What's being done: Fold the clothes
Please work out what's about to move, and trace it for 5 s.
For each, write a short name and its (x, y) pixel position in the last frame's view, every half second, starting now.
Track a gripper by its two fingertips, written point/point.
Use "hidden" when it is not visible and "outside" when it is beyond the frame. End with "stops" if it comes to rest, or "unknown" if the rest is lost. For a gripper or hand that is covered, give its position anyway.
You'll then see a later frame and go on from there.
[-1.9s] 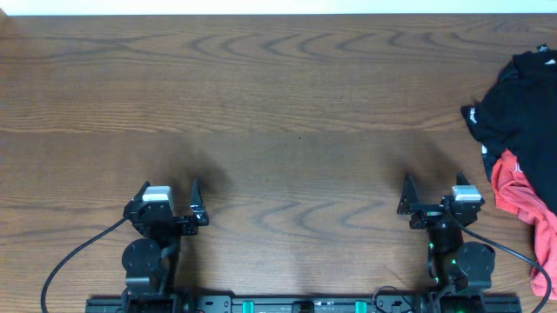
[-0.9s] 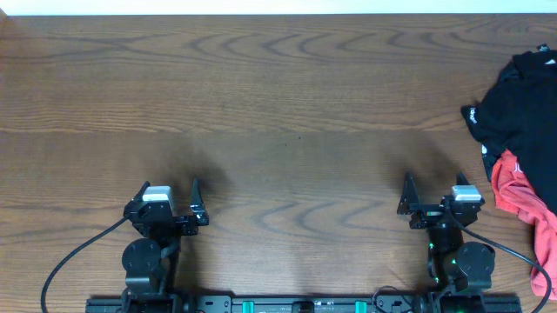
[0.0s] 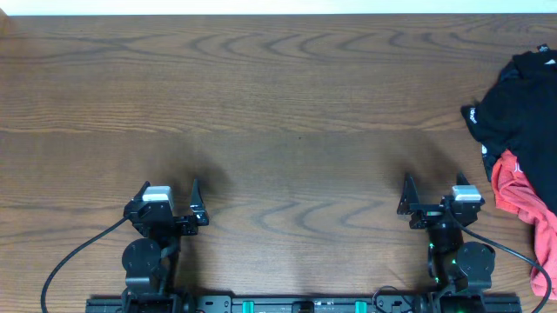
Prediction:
robot's left gripper: (152, 183)/(197, 182) (152, 183)/(197, 182) (152, 183)/(197, 182) (152, 183)/(197, 182) (152, 183)/(197, 182) (152, 183)/(197, 182) (152, 183)/(197, 182) (152, 182)/(197, 181) (152, 183)/(197, 180) (154, 185)/(197, 180) (160, 173)/(203, 168)
robot's right gripper: (410, 173)/(457, 173) (410, 173)/(457, 173) (410, 173)/(457, 173) (410, 173)/(457, 173) (410, 173)/(457, 173) (410, 173)/(457, 173) (410, 173)/(457, 173) (410, 173)/(457, 173) (410, 172)/(454, 175) (393, 178)/(430, 177) (387, 153)/(429, 152)

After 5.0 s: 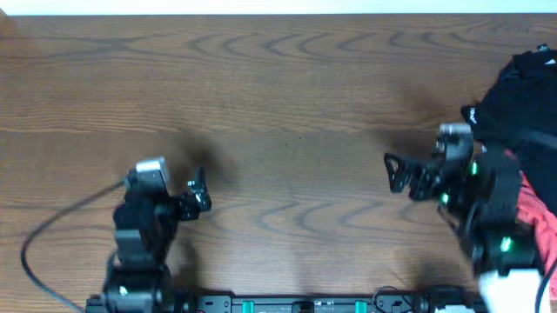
robot's left gripper: (160, 173)/(203, 168) (180, 161)/(221, 153) (188, 158)/(227, 151) (189, 160)/(227, 152) (219, 166)/(257, 164) (240, 174)/(277, 177) (240, 174)/(278, 177) (241, 176)/(278, 179) (242, 174)/(279, 176) stops
robot's right gripper: (387, 153)/(429, 152) (383, 141)/(424, 143) (386, 146)/(429, 147) (416, 140)/(465, 143) (444, 118)/(493, 126) (480, 114)/(525, 130) (485, 120)/(517, 139) (469, 107)/(501, 120) (471, 125)/(507, 140) (506, 138)/(536, 158) (510, 137)/(538, 156)

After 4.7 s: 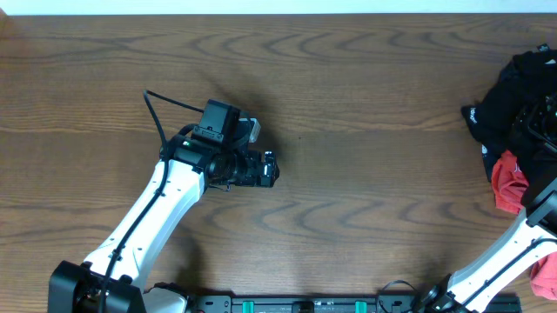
black polo shirt: (524, 120) (524, 120) (524, 120) (524, 121) (513, 123) (440, 135) (375, 146) (361, 144) stops
robot's left gripper: (242, 172)/(280, 175) (243, 171)/(280, 174) (243, 171)/(280, 173) (247, 168)/(277, 171) (247, 168)/(277, 170) (247, 167)/(277, 170) (247, 167)/(277, 169) (247, 168)/(277, 169) (241, 171)/(274, 172) (259, 175)/(286, 175) (270, 170)/(289, 169)
robot's right gripper: (508, 137)/(537, 157) (509, 140)/(534, 158) (516, 153)/(516, 153) (509, 147)/(509, 147) (490, 87)/(490, 87) (381, 88)/(381, 88) (315, 110)/(315, 110) (287, 126)/(326, 105) (382, 96)/(429, 95) (398, 88)/(448, 89) (399, 98)/(450, 99)

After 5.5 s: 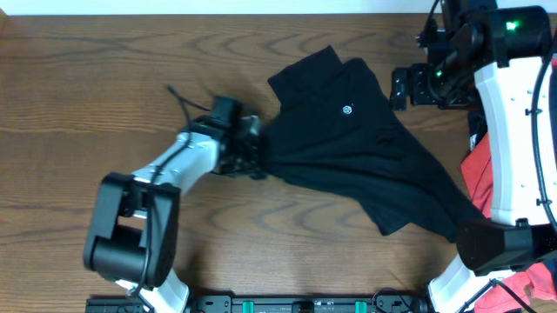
black polo shirt: (358, 145) (280, 155) (280, 155) (280, 151) (278, 143) (277, 134) stops
robot's left gripper: (261, 166)/(262, 166) (187, 152)/(188, 151) (173, 162)/(203, 143) (173, 162)/(203, 143) (179, 162)/(199, 149) (180, 166)/(199, 154) stops
robot's right gripper: (391, 104)/(441, 104) (364, 110)/(412, 104) (325, 169)/(345, 163) (322, 210)/(351, 203) (342, 198)/(342, 198) (359, 138)/(359, 138) (340, 122)/(375, 123) (323, 155)/(351, 152) (332, 170)/(359, 170) (339, 175)/(352, 175) (348, 173)/(348, 173)

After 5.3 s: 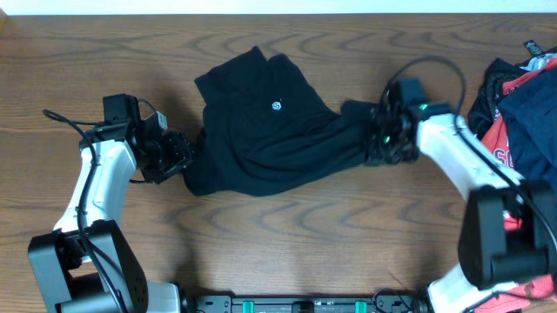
black polo shirt: (278, 130) (273, 127) (273, 127) (274, 126) (277, 123) (281, 117) (292, 113) (287, 103) (305, 110) (293, 150) (289, 172)
robot's left gripper: (180, 167)/(199, 155) (183, 180)/(201, 167) (197, 187)/(217, 176) (204, 194)/(224, 183) (228, 177)/(229, 176) (222, 150)/(223, 149) (194, 117)/(195, 117) (161, 82)/(162, 82) (137, 78)/(138, 77) (99, 107)/(101, 108) (108, 120)/(110, 120)
robot's right gripper: (371, 156)/(371, 156) (384, 126)/(384, 126) (385, 123)/(385, 123) (385, 125)/(385, 125) (386, 127)/(386, 127) (391, 121)/(391, 121) (414, 72)/(414, 72) (486, 30)/(486, 30) (541, 39)/(541, 39) outside (548, 104)/(548, 104)

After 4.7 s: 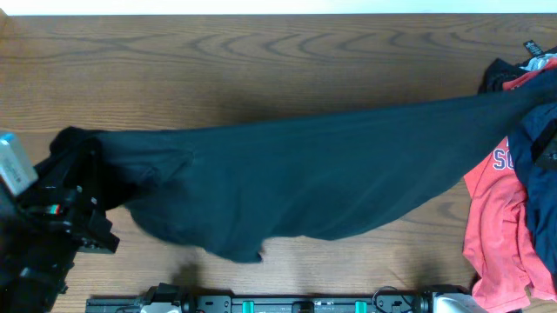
black polo shirt: (287, 169) (296, 157) (299, 134) (294, 128) (294, 128) (294, 130) (295, 132) (296, 134) stops
robot's left gripper: (95, 132)/(97, 132) (134, 84)/(136, 84) (174, 56)/(175, 56) (186, 40)/(187, 40) (184, 47)/(185, 47) (182, 68)/(183, 68) (178, 44)/(183, 43) (147, 34)/(186, 25) (150, 75)/(189, 67) (153, 96)/(193, 85) (147, 113)/(194, 104)
robot's right gripper: outside (504, 82)/(504, 82) (454, 64)/(454, 64) (427, 65)/(427, 65) (416, 66)/(416, 66) (420, 71)/(420, 71) (420, 42)/(420, 42) (413, 25)/(454, 30) (410, 55)/(451, 60) (399, 63)/(442, 65) (392, 79)/(438, 80)

